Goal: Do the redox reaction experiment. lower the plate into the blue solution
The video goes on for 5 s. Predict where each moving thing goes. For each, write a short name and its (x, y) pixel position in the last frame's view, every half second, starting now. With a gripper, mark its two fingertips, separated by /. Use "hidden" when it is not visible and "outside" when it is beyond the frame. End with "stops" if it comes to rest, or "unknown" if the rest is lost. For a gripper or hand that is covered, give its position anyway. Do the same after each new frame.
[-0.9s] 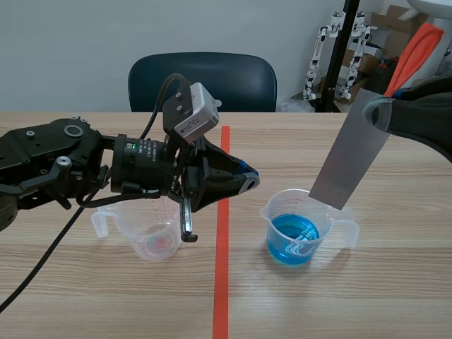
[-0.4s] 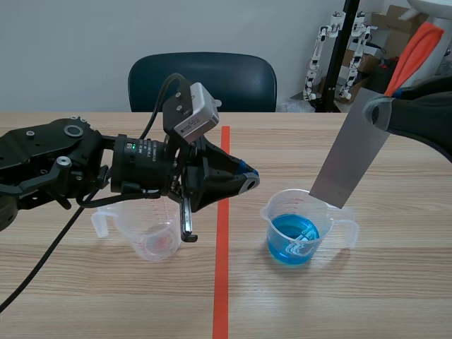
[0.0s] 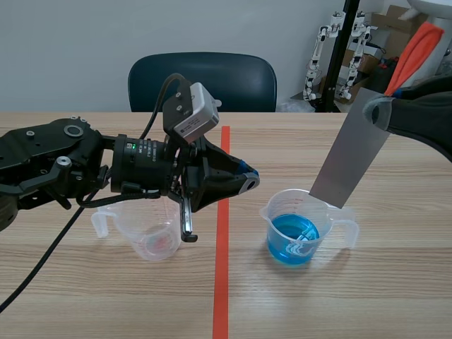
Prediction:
metal plate with orange ribbon loop: (361, 137) (356, 135) (332, 150) (314, 162) (310, 179) (307, 192) (303, 202) (301, 205) stops
robot's left gripper: (254, 181)/(254, 181) (254, 181)/(254, 181) (222, 186)/(222, 186) (113, 209)/(113, 209) (26, 256)/(26, 256) (28, 329)/(28, 329) outside (135, 307)/(135, 307) outside outside outside
robot's right gripper: (376, 105)/(376, 104) (372, 103)/(372, 103) (345, 123)/(345, 122) (321, 140)/(321, 139) (311, 150)/(311, 149) (312, 170)/(313, 170) (306, 179)/(306, 179) (305, 180)/(305, 180) (305, 181)/(306, 180) (310, 180)/(310, 180) (310, 180)/(310, 180)

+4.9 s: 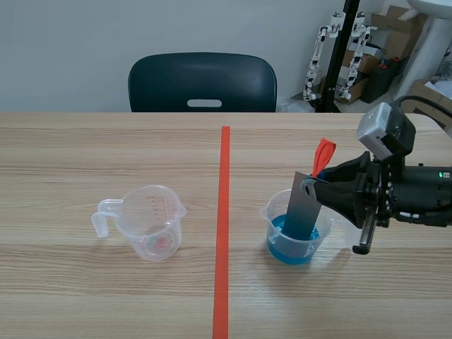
robot's left gripper: outside outside (80, 338)/outside (78, 338)/outside (81, 327)/outside (82, 321)/outside stops

